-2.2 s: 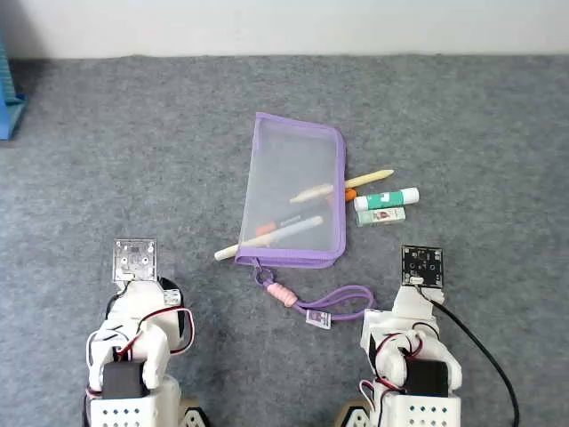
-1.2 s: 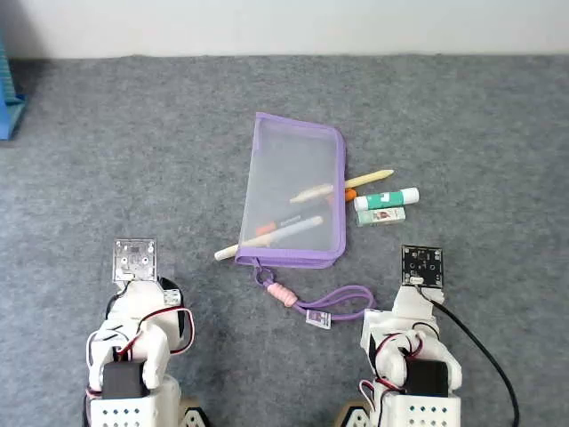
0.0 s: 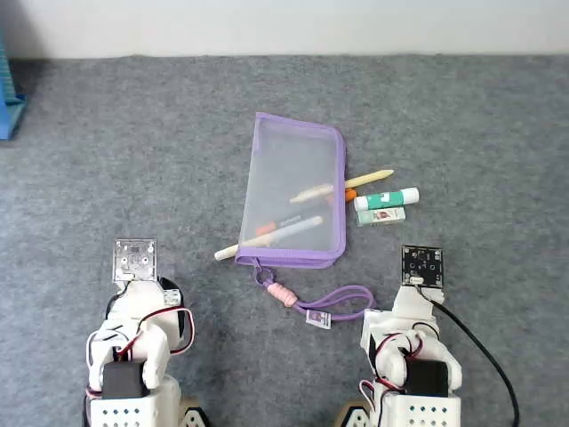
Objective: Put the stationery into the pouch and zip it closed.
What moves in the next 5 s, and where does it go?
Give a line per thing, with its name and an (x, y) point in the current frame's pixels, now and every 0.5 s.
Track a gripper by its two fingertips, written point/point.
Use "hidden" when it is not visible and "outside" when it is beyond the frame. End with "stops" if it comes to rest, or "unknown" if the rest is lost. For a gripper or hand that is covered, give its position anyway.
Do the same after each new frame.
purple mesh zipper pouch: (293, 192) (293, 192) (293, 192) (293, 192) (293, 192) (293, 192) (296, 191) (302, 191) (307, 190) stops
left gripper: (156, 278)/(163, 278) (156, 278)/(163, 278) (156, 278)/(163, 278) (156, 278)/(163, 278) (156, 278)/(163, 278) (156, 278)/(163, 278) (157, 278)/(164, 278) (159, 278)/(167, 278) (160, 278)/(169, 278) (186, 258)/(220, 265) (216, 250)/(266, 262)
right gripper: (389, 313)/(397, 313) (387, 309)/(395, 309) (373, 280)/(386, 278) (314, 296)/(343, 280) (282, 299)/(314, 277) (277, 296)/(299, 279) (279, 289)/(293, 277) (280, 280)/(292, 271) (281, 271)/(292, 264) (286, 275)/(297, 267) (287, 275)/(299, 267)

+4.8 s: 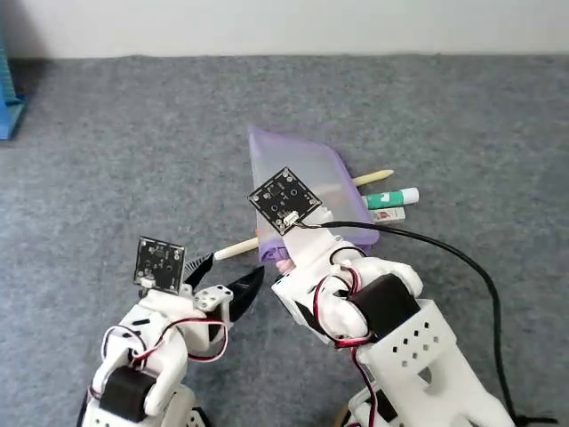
purple mesh zipper pouch: (308, 195) (308, 195) (305, 196) (307, 208) (317, 222) (321, 222) (326, 222) stops
yellow pen: (342, 185) (342, 185) (342, 185) (347, 188) (354, 193) stops
left gripper: (213, 254)/(264, 266) (220, 244)/(269, 256) (232, 242)/(268, 256) (235, 245)/(251, 251) (238, 246)/(247, 253) (240, 244)/(261, 256) (243, 243)/(276, 260) (255, 248)/(275, 260) (261, 254)/(273, 263) (257, 261)/(269, 268) (264, 261)/(274, 267)
right gripper: (287, 275)/(299, 267) (287, 275)/(299, 267) (287, 282)/(299, 274) (309, 295)/(323, 287) (347, 297)/(363, 290) (358, 295)/(374, 289) (369, 293)/(386, 288) (357, 298)/(374, 293) (350, 301)/(366, 295) stops

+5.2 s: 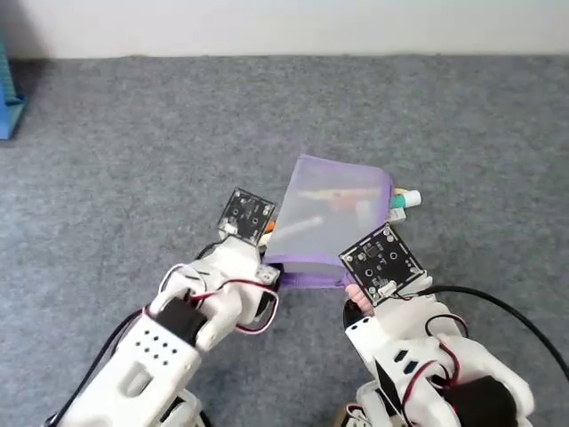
purple mesh zipper pouch: (327, 223) (284, 222) (246, 223) (229, 233) (212, 242) (202, 250) stops
left gripper: (269, 259)/(279, 264) (219, 241)/(228, 242) (176, 229)/(185, 228) (167, 243)/(176, 243) (158, 257)/(166, 259) (151, 263)/(160, 266) (148, 259)/(156, 262) (145, 255)/(153, 258) stops
right gripper: (350, 301)/(366, 295) (337, 260)/(353, 255) (323, 227)/(339, 223) (302, 227)/(319, 222) (282, 227)/(298, 221) (276, 229)/(299, 221) (294, 233)/(330, 222) (318, 234)/(365, 221) (360, 220)/(408, 215) (369, 209)/(416, 209) (365, 208)/(413, 212)

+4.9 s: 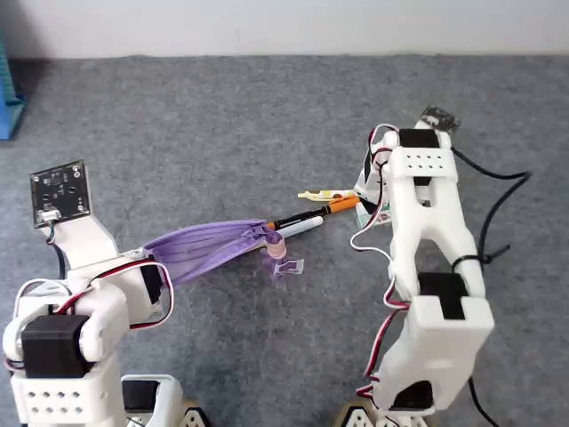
purple mesh zipper pouch: (204, 251) (204, 251) (204, 251) (204, 251) (204, 251) (204, 251) (204, 251) (204, 251) (204, 247) (204, 233) (206, 229)
pale green eraser: (381, 218) (390, 219) (406, 222) (415, 222) (425, 222) (423, 225) (418, 229) (415, 229) (400, 219) (319, 190) (210, 177)
left gripper: (143, 254)/(152, 256) (143, 254)/(152, 256) (143, 254)/(152, 256) (143, 254)/(152, 256) (143, 254)/(152, 256) (143, 254)/(152, 256) (143, 254)/(152, 256) (143, 254)/(152, 256) (144, 249)/(152, 252) (145, 231)/(154, 235) (145, 224)/(154, 228)
right gripper: (365, 207)/(414, 211) (377, 213)/(419, 218) (398, 215)/(434, 225) (406, 216)/(436, 228) (413, 216)/(439, 231) (414, 217)/(436, 232) (414, 218)/(433, 232) (412, 217)/(429, 230) (392, 212)/(412, 219) (302, 196)/(330, 188) (191, 181)/(223, 167)

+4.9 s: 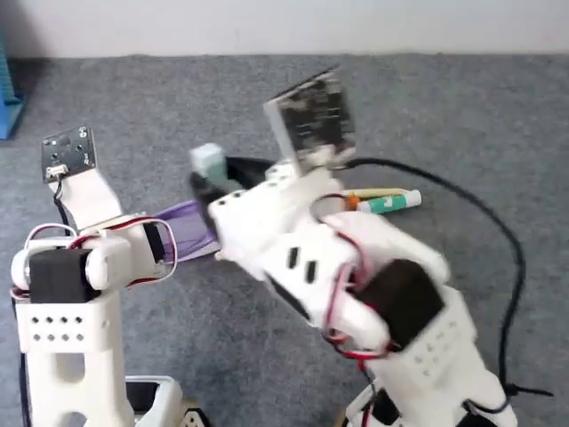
pale green eraser: (213, 173) (197, 195) (196, 211) (190, 231) (188, 236) stops
green and white glue stick: (389, 204) (389, 204) (389, 204) (389, 204) hidden hidden (389, 206) (395, 203) (403, 199) (329, 173) (270, 185)
right gripper: (194, 176)/(226, 162) (180, 199)/(210, 188) (189, 210)/(222, 187) (212, 208)/(225, 199) (318, 200)/(336, 196) (363, 197)/(384, 202) (386, 194)/(409, 212) (395, 191)/(416, 206) (400, 187)/(419, 196) (311, 186)/(340, 185) (255, 196)/(285, 183)

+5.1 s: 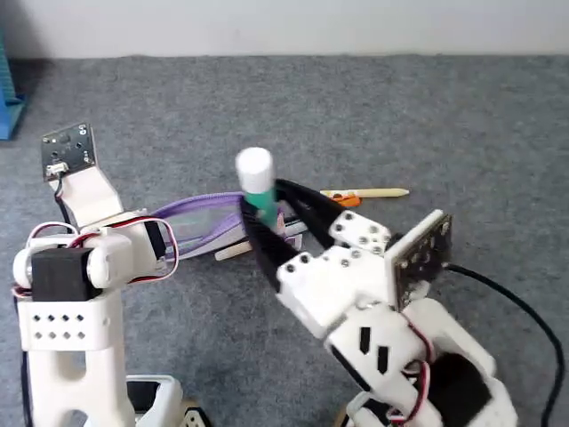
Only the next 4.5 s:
green and white glue stick: (259, 188) (192, 184) hidden hidden (186, 242) stops
yellow pen: (354, 193) (354, 193) (354, 193) (354, 193) (354, 193) (354, 193) (354, 193) (356, 195) (361, 200) (364, 203)
right gripper: (244, 198)/(274, 182) (178, 195)/(206, 177) (164, 205)/(191, 181) (224, 205)/(250, 186) (320, 201)/(344, 197) (350, 193)/(374, 200) (365, 184)/(388, 201) (377, 183)/(397, 203) (386, 192)/(398, 204) (390, 197)/(397, 206)

